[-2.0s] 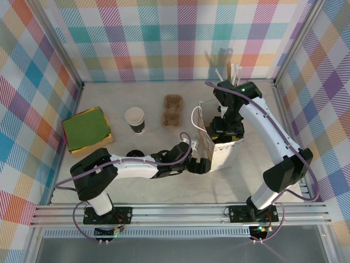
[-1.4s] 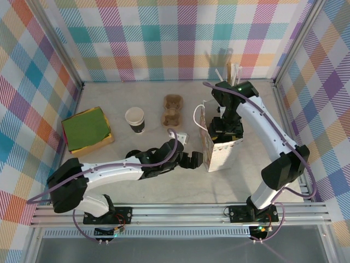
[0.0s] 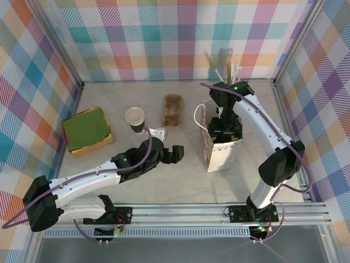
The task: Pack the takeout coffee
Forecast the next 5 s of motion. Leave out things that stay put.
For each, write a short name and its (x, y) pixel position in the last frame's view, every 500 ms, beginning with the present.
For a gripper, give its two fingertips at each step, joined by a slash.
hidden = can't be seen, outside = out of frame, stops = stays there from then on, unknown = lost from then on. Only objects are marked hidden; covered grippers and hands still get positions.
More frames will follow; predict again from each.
robot's right gripper: (215, 139)/(230, 139) (216, 142)/(230, 142) (216, 143)/(231, 143) (216, 145)/(231, 145) stops

